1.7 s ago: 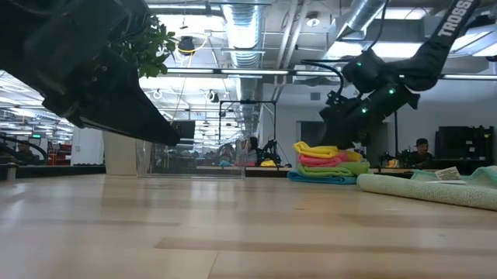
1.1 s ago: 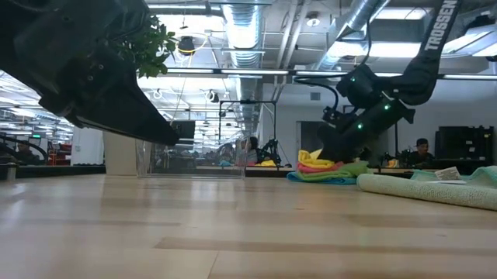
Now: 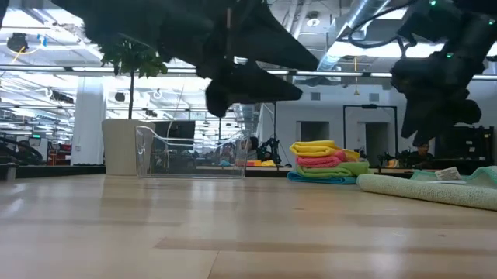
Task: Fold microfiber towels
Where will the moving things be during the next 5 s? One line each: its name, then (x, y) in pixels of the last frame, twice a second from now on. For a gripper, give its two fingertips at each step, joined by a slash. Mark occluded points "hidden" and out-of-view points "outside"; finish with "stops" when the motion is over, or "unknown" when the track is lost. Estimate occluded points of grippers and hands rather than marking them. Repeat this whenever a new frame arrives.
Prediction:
light green microfiber towel: (441, 188) (439, 179) (437, 170) (428, 159) (420, 147) (415, 139) (412, 140) (406, 151) (400, 160) (398, 163) (395, 165)
robot's left gripper: (301, 95)/(316, 70) (300, 98)/(312, 67) (295, 104)/(307, 77) (314, 57)/(324, 39) (314, 79)/(320, 74) (322, 59)/(325, 59) (335, 46)/(335, 47) (322, 82)/(322, 82) (310, 98)/(310, 98) (307, 85)/(307, 85) (296, 101)/(296, 101)
robot's right gripper: (405, 138)/(418, 146) (414, 176)/(424, 177) (368, 132)/(369, 133) (347, 80)/(347, 81) (330, 62)/(330, 63) (322, 50)/(322, 52) (312, 34)/(313, 37) outside outside outside outside

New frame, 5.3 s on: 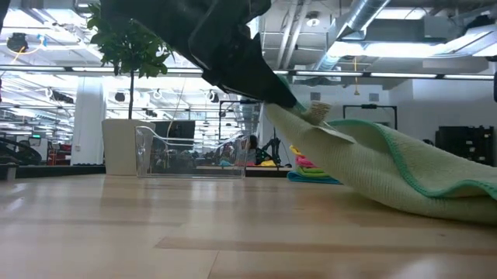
light green microfiber towel: (394, 167) (394, 167) (384, 147) (308, 109) (257, 93) (253, 100) (249, 113) (245, 133) (232, 154) (214, 164) (214, 164)
robot's left gripper: (293, 105)/(293, 105) (290, 108)/(290, 108) (245, 137)/(245, 137) (167, 27)/(168, 27) (156, 20)/(156, 20) (159, 1)/(159, 1) (123, 46)/(123, 46) (85, 70)/(85, 70) (104, 86)/(104, 86) stops
robot's right gripper: outside outside (483, 55)/(482, 56) outside (339, 6)/(339, 6) (338, 12)/(338, 12) (364, 21)/(364, 21) (398, 61)/(398, 61) (385, 127)/(385, 124) (385, 124)/(387, 120) (361, 158)/(363, 155)

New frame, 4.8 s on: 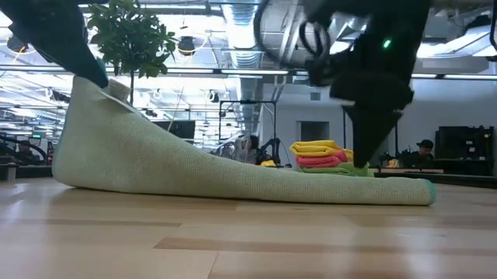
light green microfiber towel: (214, 164) (214, 164) (215, 164) (215, 164) (215, 164) (214, 164) (219, 162) (226, 162) (226, 165) (225, 168) (228, 169)
robot's left gripper: (107, 86)/(107, 86) (108, 86)/(108, 86) (112, 83)/(112, 83) (113, 82)/(113, 82) (113, 82)/(113, 82) (113, 83)/(113, 83) (112, 83)/(112, 83) (140, 94)/(140, 94) (141, 117)/(141, 117) (140, 121)/(140, 121) (147, 122)/(147, 122)
robot's right gripper: (364, 166)/(366, 163) (361, 156)/(362, 158) (369, 142)/(369, 145) (357, 175)/(359, 178) (358, 181)/(360, 183) (355, 190)/(354, 188) (348, 162)/(347, 161) (358, 144)/(358, 144) (358, 160)/(359, 159) (350, 166)/(352, 165) (351, 167)/(352, 166)

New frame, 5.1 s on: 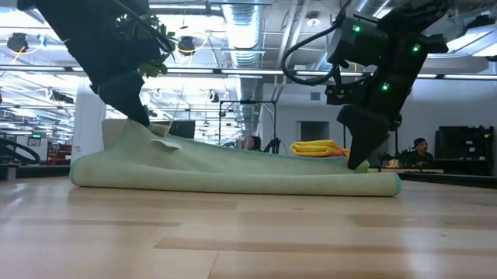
light green microfiber towel: (228, 169) (230, 174) (232, 179) (233, 181) (233, 183) (235, 185) stops
robot's left gripper: (146, 124)/(146, 124) (141, 135)/(143, 142) (157, 95)/(159, 91) (128, 156)/(129, 156) (115, 184)/(115, 184) (104, 188)/(104, 188) (73, 187)/(73, 187) (119, 140)/(119, 140) (120, 138)/(120, 138) (116, 163)/(116, 163) (110, 181)/(110, 181)
robot's right gripper: (351, 168)/(353, 167) (347, 167)/(352, 165) (312, 135)/(319, 139) (317, 131)/(323, 138) (324, 174)/(329, 180) (351, 199)/(354, 202) (380, 193)/(378, 199) (325, 111)/(329, 120) (306, 132)/(312, 136) (312, 155)/(319, 157) (321, 189)/(328, 189)

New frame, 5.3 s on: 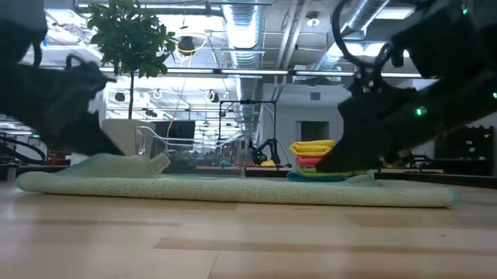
light green microfiber towel: (235, 189) (235, 189) (235, 190) (237, 190) (241, 190) (241, 190) (241, 190) (241, 191) (241, 191) (242, 191) (245, 191)
robot's left gripper: (124, 162)/(124, 162) (131, 140)/(131, 140) (137, 176)/(137, 176) (137, 180)/(137, 180) (147, 148)/(147, 148) (138, 91)/(138, 91) (138, 153)/(138, 153) (119, 187)/(119, 187) (118, 191)/(118, 191) stops
robot's right gripper: (316, 171)/(323, 172) (315, 146)/(321, 150) (315, 148)/(321, 151) (334, 170)/(341, 171) (355, 186)/(363, 187) (345, 110)/(350, 117) (261, 150)/(269, 151) (268, 203)/(277, 201) (207, 95)/(218, 101) (179, 205)/(191, 204) (219, 96)/(222, 98)

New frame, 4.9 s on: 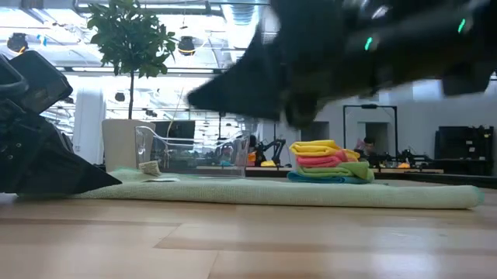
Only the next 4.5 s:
light green microfiber towel: (245, 191) (246, 191) (248, 191) (246, 191) (245, 191) (245, 191) (245, 191) (244, 191) (233, 181) (221, 170)
robot's right gripper: (185, 114)/(192, 117) (317, 173)/(317, 173) (377, 210)/(377, 210) (389, 123)/(389, 123) (415, 203)/(415, 203) (436, 75)/(430, 81) (463, 170)/(439, 171) (479, 224)/(458, 215) (393, 120)/(390, 120) (262, 115)/(261, 115)

